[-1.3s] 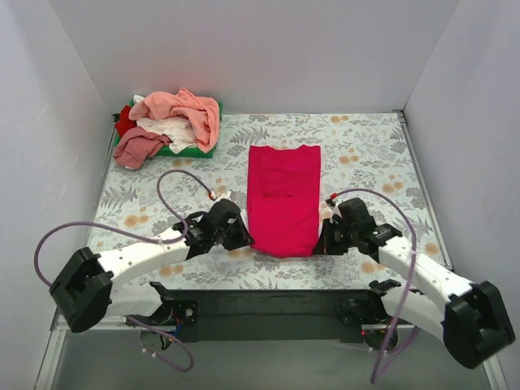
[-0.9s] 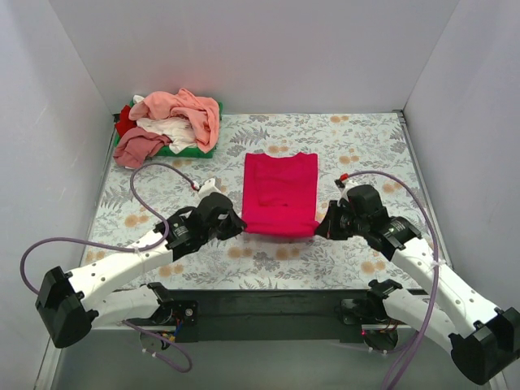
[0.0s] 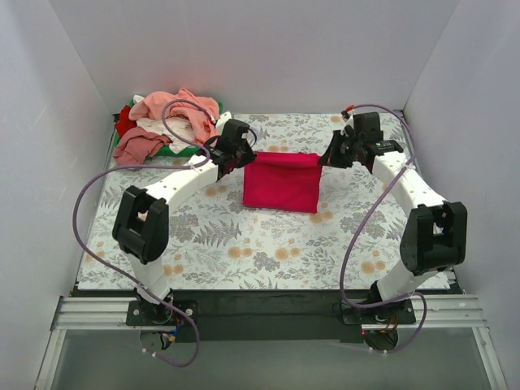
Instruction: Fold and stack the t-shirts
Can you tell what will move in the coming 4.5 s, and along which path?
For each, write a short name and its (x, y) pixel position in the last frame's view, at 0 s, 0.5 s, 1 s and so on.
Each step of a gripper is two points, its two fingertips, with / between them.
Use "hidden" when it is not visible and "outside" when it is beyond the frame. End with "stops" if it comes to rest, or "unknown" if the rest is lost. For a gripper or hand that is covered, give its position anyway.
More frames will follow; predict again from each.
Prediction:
red t-shirt: (282, 181) (280, 178) (279, 176) (279, 176) (263, 186) (216, 202) (177, 202) (159, 199) (152, 197) (152, 197)
robot's left gripper: (251, 156)/(252, 155) (241, 154)/(257, 146) (233, 171)/(255, 160) (240, 182)/(261, 174) (232, 196)/(234, 196) (179, 215)/(181, 214) (140, 200)/(142, 200) (115, 199)/(118, 198) (99, 195)/(122, 180) (140, 164)/(157, 144)
robot's right gripper: (320, 162)/(320, 162) (311, 154)/(317, 156) (311, 178)/(327, 181) (320, 189)/(343, 193) (329, 189)/(353, 193) (327, 176)/(350, 179) (331, 167)/(353, 172) (331, 156)/(354, 161) (337, 158)/(359, 164) (349, 164)/(373, 171)

